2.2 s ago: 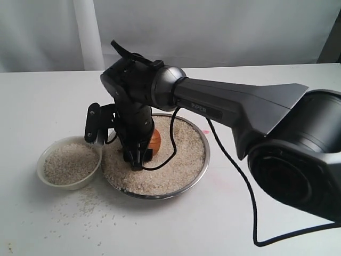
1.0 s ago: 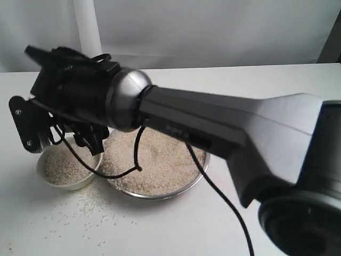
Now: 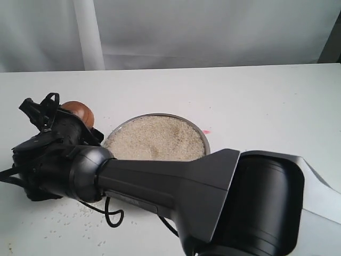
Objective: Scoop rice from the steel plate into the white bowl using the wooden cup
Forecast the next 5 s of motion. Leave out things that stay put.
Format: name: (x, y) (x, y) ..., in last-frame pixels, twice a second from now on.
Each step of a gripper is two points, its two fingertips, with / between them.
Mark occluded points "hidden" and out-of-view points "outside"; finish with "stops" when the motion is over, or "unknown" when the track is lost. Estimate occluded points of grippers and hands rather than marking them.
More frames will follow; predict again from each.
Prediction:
wooden cup: (76, 118) (77, 113) (79, 110) (81, 109) (92, 117) hidden hidden (190, 119) hidden hidden hidden
robot's right gripper: (89, 126)/(56, 106) (90, 117)/(55, 98) (95, 114)/(59, 100) (90, 110)/(51, 97) (101, 132)/(79, 102) (144, 97)/(129, 59) (200, 112)/(176, 87) (208, 126)/(182, 108) (198, 139)/(173, 120) (194, 153)/(169, 133) (183, 163)/(162, 139)

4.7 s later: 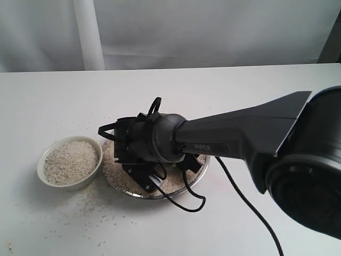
wooden cup: hidden hidden hidden hidden (151, 153) (146, 153) (145, 142) hidden hidden (81, 114) (73, 115)
steel plate of rice: (156, 156) (155, 157) (153, 157) (151, 158) (149, 158) stops
white bowl: (70, 163) (69, 163) (66, 163) (64, 163) (62, 163) (60, 163) (60, 163) (60, 163) (60, 163) hidden hidden
robot's right gripper: (193, 155)/(169, 134) (177, 167)/(157, 141) (170, 172)/(155, 143) (161, 172)/(153, 140) (151, 170)/(151, 137) (141, 168)/(150, 135) (139, 158)/(153, 126) (142, 157)/(152, 124) (97, 118)/(92, 80) (89, 130)/(66, 101) (84, 127)/(56, 101)

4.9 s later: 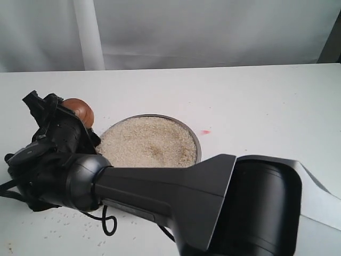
wooden cup: (76, 115) (62, 113) (57, 102) (57, 99) (56, 95) (77, 97) (70, 74) (135, 82) (204, 92) (239, 120) (244, 136)
robot's right gripper: (85, 127)/(58, 100) (74, 122)/(39, 100) (72, 106)/(32, 91) (71, 99)/(28, 85) (74, 97)/(32, 82) (85, 111)/(69, 77) (65, 97)/(91, 65) (124, 97)/(155, 72) (184, 105)/(214, 85) (219, 127)/(249, 113) (222, 147)/(252, 136)

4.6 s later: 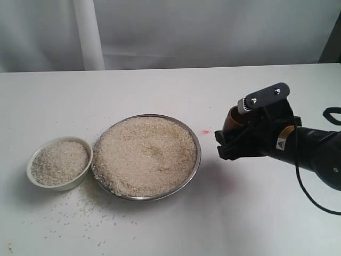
wooden cup: (242, 127) (245, 138) (247, 149) (249, 157) stops
robot's right gripper: (219, 138)/(249, 125) (223, 149)/(252, 138) (229, 165)/(259, 154) (229, 168)/(258, 156) (226, 169)/(261, 154) (224, 161)/(261, 145) (215, 125)/(256, 105) (221, 115)/(228, 111) (254, 97)/(254, 97) (282, 122)/(282, 122) outside

